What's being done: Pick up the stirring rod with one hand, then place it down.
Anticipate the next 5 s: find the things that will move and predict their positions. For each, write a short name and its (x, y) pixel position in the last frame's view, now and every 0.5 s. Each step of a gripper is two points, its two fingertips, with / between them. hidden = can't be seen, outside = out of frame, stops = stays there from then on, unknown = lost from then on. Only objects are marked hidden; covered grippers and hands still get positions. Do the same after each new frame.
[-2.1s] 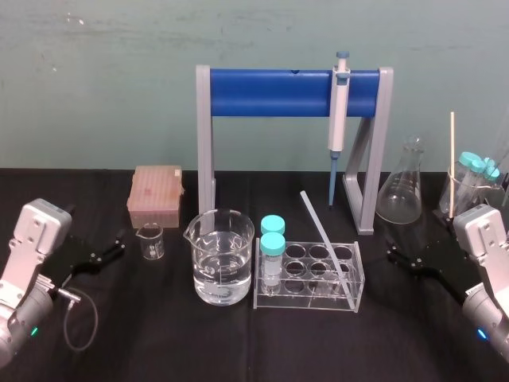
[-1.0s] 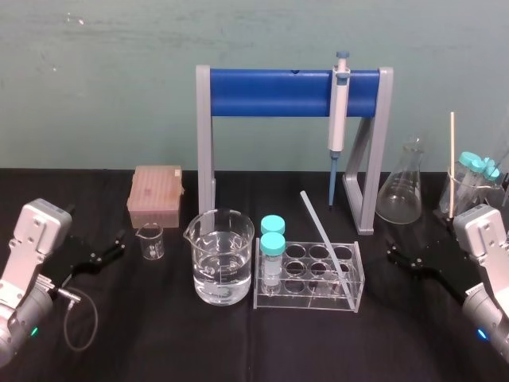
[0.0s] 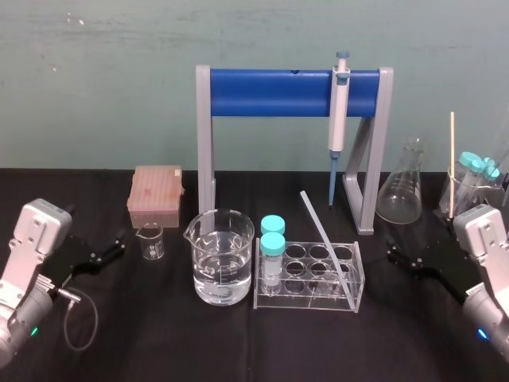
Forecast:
translucent white stirring rod: (328, 250) (328, 250) (328, 250) (328, 250) (328, 250) (328, 250) (328, 250) (329, 250) (331, 234) (339, 186) (352, 157)
robot's right gripper: (387, 238)/(430, 216) (415, 187)/(463, 167) (328, 192)/(367, 161) (292, 222)/(326, 190) (291, 229)/(323, 199) (291, 229)/(323, 200) (298, 222)/(316, 205) (308, 216)/(311, 213) (310, 213)/(313, 210) (323, 135)/(327, 132) (346, 123)/(350, 121)

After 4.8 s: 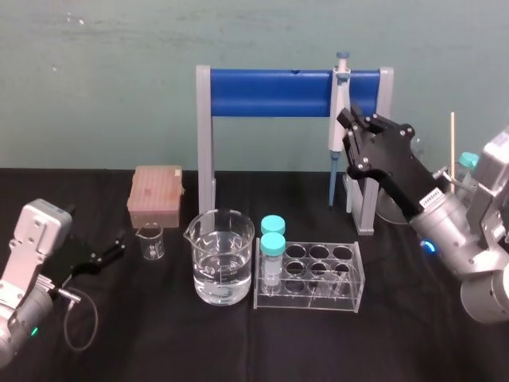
translucent white stirring rod: (348, 149) (357, 169) (356, 169) (356, 168) (356, 168) (356, 168) (356, 168) (356, 168) (356, 168) (354, 175) (350, 195)
robot's right gripper: (340, 112)/(344, 110) (349, 136)/(353, 134) (348, 135)/(352, 133) (348, 135)/(352, 132) (348, 135)/(352, 132) (348, 135)/(352, 132) (348, 135)/(352, 132) (348, 135)/(352, 132) (348, 135)/(352, 132) (347, 136)/(350, 134) (341, 166)/(344, 163)

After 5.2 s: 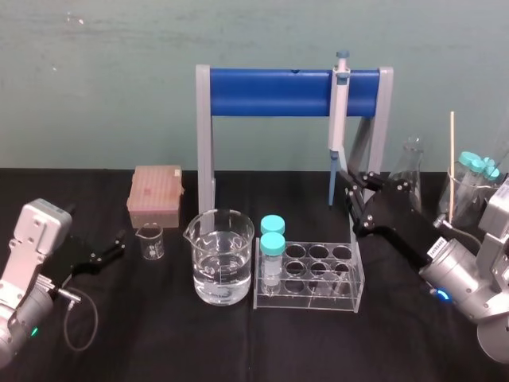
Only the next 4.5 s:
translucent white stirring rod: (349, 205) (336, 221) (335, 233) (332, 239) (330, 244) (327, 250) stops
robot's right gripper: (338, 174)/(341, 171) (324, 190)/(326, 187) (322, 203)/(324, 200) (317, 211)/(320, 209) (317, 211)/(320, 208) (308, 216)/(324, 200) (301, 224)/(331, 192) (360, 163)/(402, 143) (373, 227)/(413, 211) (372, 227)/(411, 211)

